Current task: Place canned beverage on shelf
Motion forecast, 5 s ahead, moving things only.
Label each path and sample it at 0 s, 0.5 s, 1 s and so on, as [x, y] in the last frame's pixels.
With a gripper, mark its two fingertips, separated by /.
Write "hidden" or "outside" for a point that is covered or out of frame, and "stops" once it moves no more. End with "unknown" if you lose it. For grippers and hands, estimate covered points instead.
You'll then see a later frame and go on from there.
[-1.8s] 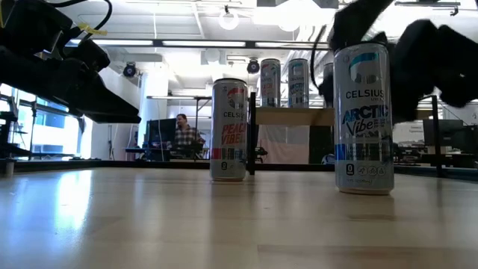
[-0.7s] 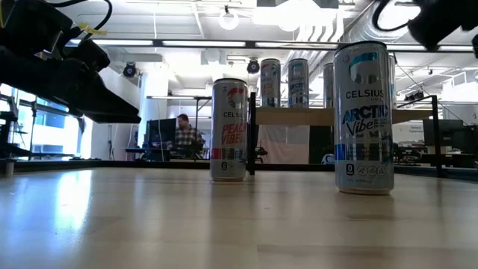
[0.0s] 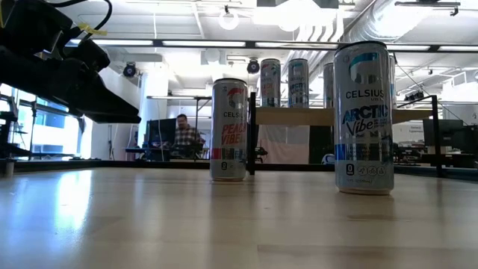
white and orange Celsius can: hidden hidden hidden hidden [461, 123] [393, 131] [379, 132] [397, 133] [390, 133] [383, 134] [381, 134]
robot's right gripper: outside outside outside outside [442, 91]/outside [375, 106]/[411, 105] [363, 112]/[396, 112] [375, 116]/[419, 112] [361, 105]/[398, 107] [359, 90]/[388, 96] [362, 109]/[387, 117]

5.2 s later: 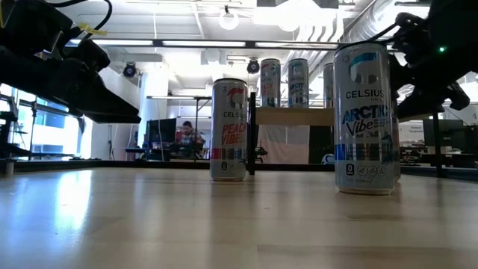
robot's right gripper: [360, 110]/[385, 118] [355, 105]/[374, 112] [337, 60]/[356, 69] [335, 34]/[355, 37] [338, 52]/[361, 55] [337, 57]/[360, 59] [334, 60]/[357, 62] [331, 67]/[360, 67] [328, 65]/[362, 67] [337, 59]/[372, 66] [345, 24]/[377, 52]

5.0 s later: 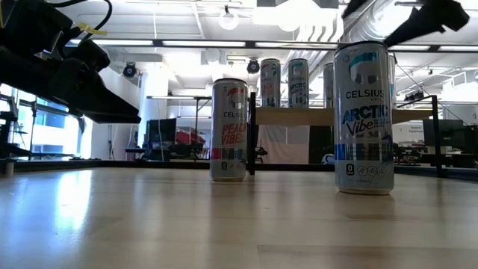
Celsius Arctic Vibe can: [364, 118] [364, 118] [364, 118] [364, 118] [364, 118] [364, 118] [364, 114] [350, 78] [332, 65] [318, 79] [327, 113]
robot's right gripper: [345, 24]/[377, 52] outside/[343, 21] [356, 6]/[370, 23] [343, 30]/[369, 44] [341, 51]/[375, 65] [342, 79]/[374, 88] [353, 79]/[371, 86] [337, 43]/[355, 56] [322, 34]/[336, 46] [312, 49]/[323, 58] [326, 76]/[332, 84]

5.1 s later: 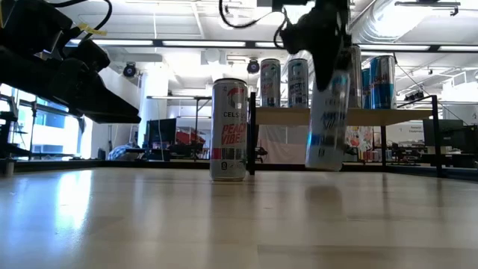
Celsius Arctic Vibe can: [329, 120] [324, 125] [320, 131] [317, 134] [318, 133] [319, 131] [321, 130] [311, 72] [308, 52] [310, 65] [309, 72]
robot's right gripper: [323, 88]/[330, 96] [321, 106]/[331, 110] [309, 104]/[323, 107] [302, 91]/[330, 92] [299, 115]/[342, 122] [299, 129]/[341, 138] [305, 125]/[330, 129] [297, 67]/[321, 71] [297, 42]/[318, 44] [299, 60]/[319, 64] [296, 68]/[316, 71]

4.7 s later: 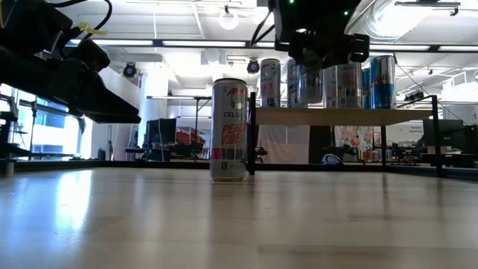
robot's right gripper: [300, 63]/[320, 66] [296, 71]/[315, 73] [294, 74]/[319, 76] [293, 72]/[321, 76] [294, 65]/[326, 74] [222, 33]/[254, 51] [221, 55]/[249, 70] [205, 51]/[233, 66] [220, 63]/[246, 74] [220, 68]/[245, 78] [218, 95]/[244, 102]

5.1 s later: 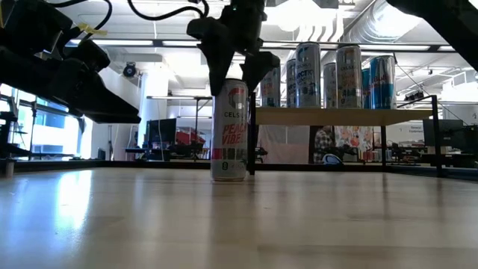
Celsius Peach Vibe can: [230, 129] [228, 129] [238, 122] [247, 120] [254, 126] [251, 131] [246, 131] stops
robot's right gripper: [218, 95]/[244, 102] [221, 103]/[241, 106] [217, 98]/[237, 98] [243, 68]/[262, 72] [250, 86]/[268, 89] [240, 108]/[260, 110] [237, 108]/[259, 110] [238, 131]/[264, 131] [236, 98]/[266, 96] [237, 104]/[268, 105] [233, 119]/[263, 119]

